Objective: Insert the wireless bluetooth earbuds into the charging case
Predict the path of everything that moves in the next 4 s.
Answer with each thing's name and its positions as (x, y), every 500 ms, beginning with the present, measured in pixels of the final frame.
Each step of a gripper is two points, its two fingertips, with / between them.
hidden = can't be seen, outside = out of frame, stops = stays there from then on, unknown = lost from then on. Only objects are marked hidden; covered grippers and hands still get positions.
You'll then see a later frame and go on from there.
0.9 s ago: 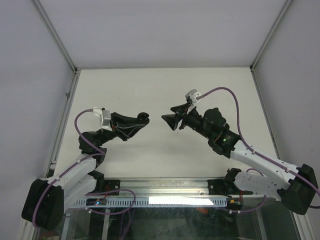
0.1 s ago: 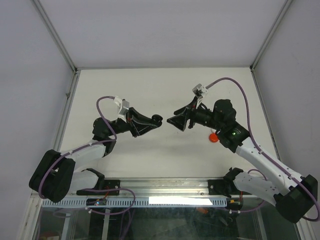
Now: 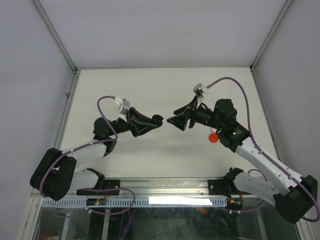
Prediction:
round black charging case: (158, 119) (161, 120) (162, 120) (166, 126) (170, 132) (173, 131) (174, 126) stops
robot's left gripper: (157, 122)/(157, 125) (161, 122)/(161, 125) (162, 122)/(162, 125) (161, 122)/(161, 124) (168, 132)/(170, 133) (171, 137)/(176, 136) (148, 129)/(160, 125) (109, 111)/(126, 109) (96, 112)/(114, 109)
robot's right gripper: (168, 119)/(174, 112) (162, 121)/(166, 115) (162, 123)/(164, 118) (167, 123)/(170, 116) (188, 116)/(198, 113) (193, 117)/(204, 114) (198, 119)/(211, 116) (211, 119)/(230, 118) (224, 117)/(245, 119)

